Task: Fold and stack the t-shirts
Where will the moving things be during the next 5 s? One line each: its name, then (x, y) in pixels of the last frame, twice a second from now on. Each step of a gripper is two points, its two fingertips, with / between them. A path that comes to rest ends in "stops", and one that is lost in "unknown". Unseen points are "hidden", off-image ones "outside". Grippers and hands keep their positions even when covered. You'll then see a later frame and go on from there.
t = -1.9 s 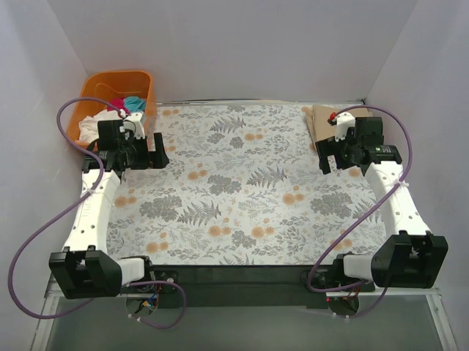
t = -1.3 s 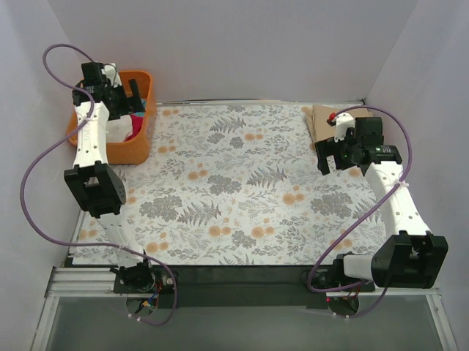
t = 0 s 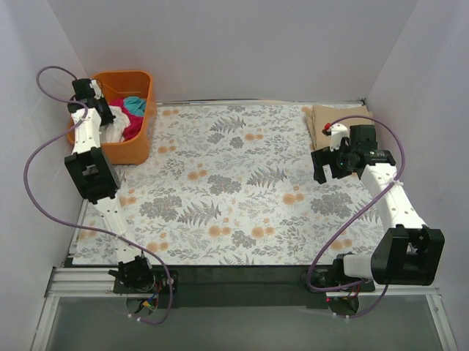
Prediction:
white t-shirt: (107, 127) (158, 146) (208, 165) (242, 188) (246, 205) (246, 205) (250, 198) (249, 189) (240, 185) (236, 178) (243, 147)
robot's left gripper: (110, 122)/(112, 121) (90, 44)/(93, 43) (183, 54)/(185, 55) (198, 157)/(208, 163) (193, 208)/(201, 220) (197, 222)/(203, 238) (201, 223)/(202, 226) (196, 199)/(197, 201) (192, 143)/(194, 144) (178, 142)/(180, 142) (168, 107)/(170, 107)
robot's right gripper: (315, 177)/(339, 168) (316, 175)/(341, 166) (318, 170)/(343, 160) (318, 173)/(342, 161) (309, 207)/(326, 196) (302, 226)/(315, 214) (312, 209)/(313, 208) (306, 165)/(317, 155) (289, 218)/(298, 203) (295, 196)/(296, 195) (321, 134)/(322, 133)

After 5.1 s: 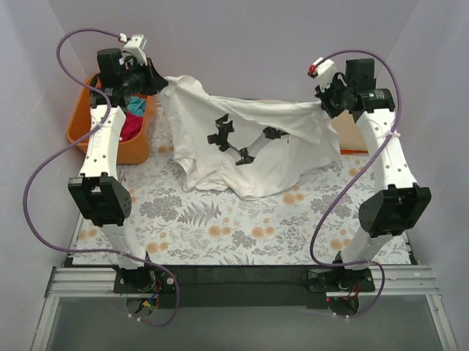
white t-shirt: (245, 139) (240, 93) (236, 176) (234, 171) (233, 170) (233, 170) (233, 185) (234, 198) (233, 201) (233, 210) (232, 213)
robot's left gripper: (165, 82)/(167, 82) (144, 48)/(146, 49) (167, 192)/(169, 193) (167, 167)/(169, 168) (166, 166)/(168, 166) (166, 166)/(167, 166) (163, 182)/(165, 183) (167, 197)/(176, 218) (189, 170)/(193, 172) (174, 213)/(175, 214) (189, 147)/(194, 150)
robot's right gripper: (323, 107)/(324, 106) (341, 68)/(343, 66) (318, 167)/(319, 166) (296, 173)/(303, 162) (304, 194)/(307, 185) (303, 207)/(306, 200) (317, 207)/(317, 206) (321, 221)/(325, 197) (303, 192)/(309, 182) (304, 207)/(308, 197) (302, 180)/(308, 170)

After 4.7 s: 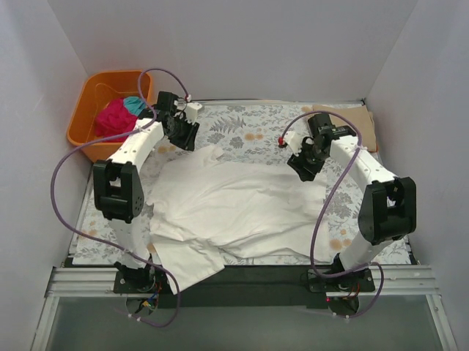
robot's left gripper: (189, 147)/(194, 150) (196, 151)/(203, 153) (200, 148)/(202, 149) (210, 204)/(212, 211) (201, 187)/(206, 195) (212, 195)/(217, 204) (206, 210)/(210, 216) (212, 216)/(214, 224) (219, 203)/(223, 209) (218, 207)/(221, 211) (219, 201)/(220, 202)
robot's right gripper: (302, 180)/(308, 170) (310, 181)/(317, 171) (314, 180)/(320, 171) (317, 183)/(325, 174) (317, 184)/(324, 174) (320, 182)/(328, 172) stops

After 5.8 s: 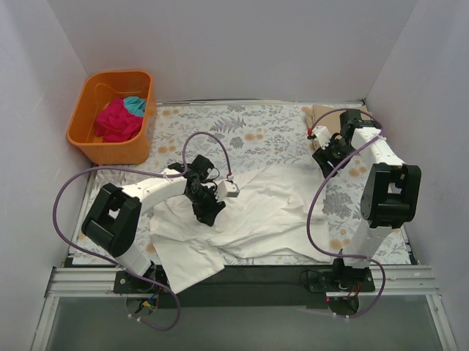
white t-shirt: (237, 219) (237, 219) (237, 219) (237, 219) (239, 218) (243, 216) (240, 195) (237, 140) (217, 140) (235, 175) (247, 188)
robot's left gripper: (211, 219)/(213, 226) (211, 224)/(212, 231) (213, 225)/(213, 227) (213, 223)/(214, 225) (212, 210)/(213, 212) (201, 170)/(203, 171) (169, 112)/(171, 113) (124, 70)/(127, 71) (32, 78)/(39, 79) (56, 74)/(62, 74) (153, 112)/(155, 113)
robot's right gripper: (326, 177)/(334, 168) (326, 178)/(334, 169) (328, 173)/(338, 163) (320, 174)/(330, 167) (320, 175)/(321, 174) (327, 156)/(328, 156) (336, 132)/(337, 131) (366, 95)/(367, 93) (417, 85)/(420, 83) (415, 67)/(418, 65) (338, 115)/(339, 114)

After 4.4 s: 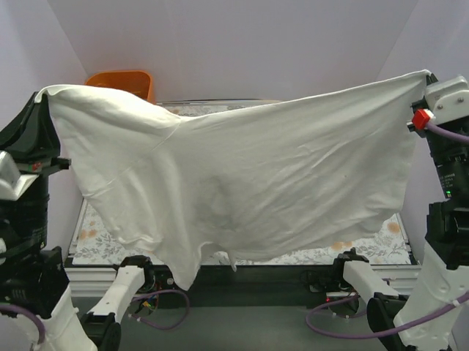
white t-shirt: (232, 172) (248, 189) (246, 181) (246, 179) (250, 190) (252, 195) (252, 195) (234, 199) (230, 200) stops
robot's left gripper: (36, 86)/(43, 87) (145, 100)/(148, 101) (169, 108)/(171, 108) (170, 112)/(173, 113) (181, 149)/(183, 150) (182, 180)/(192, 187) (180, 194)/(188, 197) (162, 188)/(171, 192) (163, 175)/(172, 181) (171, 175)/(182, 181) (175, 170)/(187, 175)
robot's right gripper: (429, 71)/(432, 70) (346, 108)/(347, 107) (327, 111)/(328, 110) (327, 111)/(328, 110) (328, 120)/(329, 119) (329, 149)/(341, 132) (324, 186)/(326, 181) (314, 207)/(315, 203) (305, 207)/(306, 202) (305, 182)/(309, 177) (307, 181)/(311, 177)

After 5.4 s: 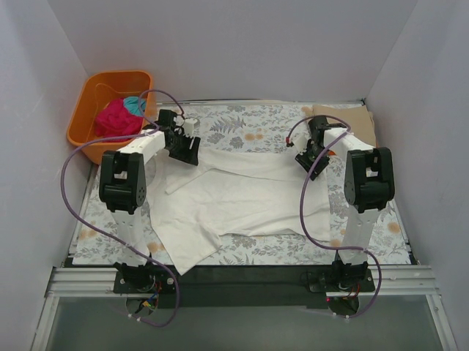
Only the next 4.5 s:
robot's left gripper: (186, 161)/(197, 164) (198, 166)/(201, 167) (199, 179)/(201, 179) (199, 185)/(205, 188) (175, 147)/(185, 150) (167, 152)/(177, 154) (168, 151)/(177, 153) (168, 154)/(172, 155) (166, 154)/(174, 156) (170, 145)/(180, 146)
robot's right gripper: (312, 179)/(316, 175) (312, 177)/(317, 173) (315, 175)/(319, 170) (316, 173)/(320, 169) (314, 168)/(319, 164) (316, 170)/(320, 166) (322, 173)/(326, 169) (325, 175)/(329, 171) (334, 153)/(340, 149) (329, 161)/(335, 158)

